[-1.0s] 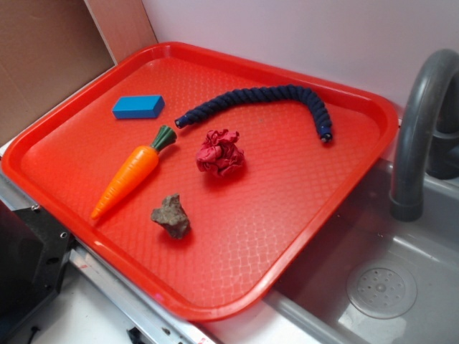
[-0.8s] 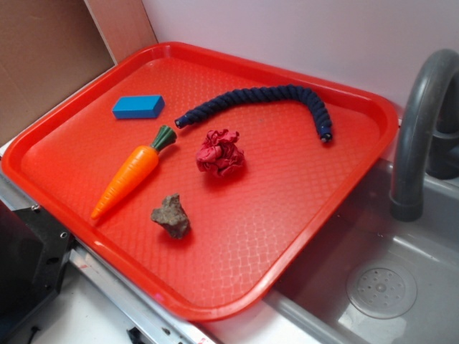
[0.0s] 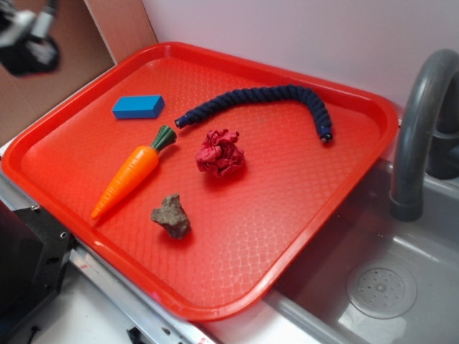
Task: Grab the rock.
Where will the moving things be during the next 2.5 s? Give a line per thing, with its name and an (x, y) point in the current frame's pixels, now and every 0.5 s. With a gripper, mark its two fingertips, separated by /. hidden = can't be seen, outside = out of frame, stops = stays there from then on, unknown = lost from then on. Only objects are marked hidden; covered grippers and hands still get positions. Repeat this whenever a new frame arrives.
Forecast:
gray-brown rock: (171, 216) (171, 216) (171, 216) (174, 218) (162, 221) (139, 163)
robot's right gripper: outside/(33, 71) (82, 165)/(146, 161) (131, 200)/(189, 201) (149, 218)/(202, 224) (158, 219)/(198, 222) (130, 160)/(170, 160)

